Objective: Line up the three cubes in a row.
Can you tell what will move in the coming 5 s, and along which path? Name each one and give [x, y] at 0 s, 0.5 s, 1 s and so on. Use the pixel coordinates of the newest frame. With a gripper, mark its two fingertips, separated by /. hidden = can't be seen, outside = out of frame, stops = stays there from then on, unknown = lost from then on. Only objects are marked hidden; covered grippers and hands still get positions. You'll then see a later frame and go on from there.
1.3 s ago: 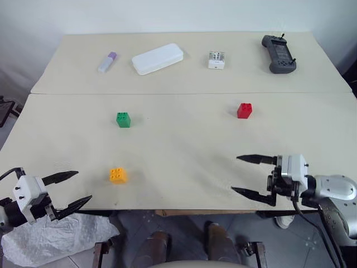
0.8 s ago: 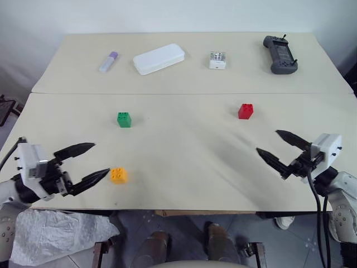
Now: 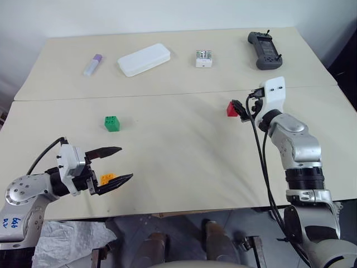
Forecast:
red cube: [234, 109] [231, 110] [216, 123] [203, 138] [204, 144] [205, 145] [209, 145] [207, 145] [207, 145] [209, 145] [210, 145]
green cube: [112, 124] [110, 124] [109, 125] [109, 125] [108, 125] [110, 125] [117, 122] [113, 123] [126, 129] [151, 137] [176, 146]
left gripper: [122, 149]/[133, 174] [121, 148]/[133, 173] [122, 147]/[133, 173] [124, 148]/[134, 175] [121, 148]/[133, 174] [26, 161]/[53, 168] [66, 131]/[93, 136] [92, 122]/[115, 123] [119, 124]/[136, 126] [148, 132]/[156, 139] [177, 140]/[176, 152]
right gripper: [247, 97]/[231, 100] [237, 101]/[226, 105] [215, 114]/[211, 121] [197, 129]/[199, 141] [196, 132]/[199, 154] [221, 115]/[220, 143] [225, 122]/[220, 150] [223, 120]/[218, 148] [229, 124]/[222, 152] [240, 133]/[232, 160] [252, 141]/[242, 168]

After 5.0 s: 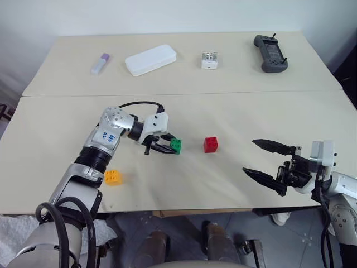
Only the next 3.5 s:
yellow cube: [113, 177] [112, 178] [109, 180] [107, 181] [109, 180] [123, 165] [138, 151] [143, 145]
left gripper: [177, 140]/[176, 152] [143, 146]/[147, 160] [98, 153]/[107, 170] [67, 162]/[80, 183] [98, 171]/[104, 197] [118, 157]/[122, 178] [138, 144]/[139, 158] [146, 138]/[146, 151]
right gripper: [252, 141]/[242, 168] [235, 141]/[229, 171] [213, 142]/[213, 174] [198, 145]/[203, 180] [206, 159]/[214, 193] [213, 158]/[218, 191] [220, 156]/[222, 189] [223, 156]/[224, 188]

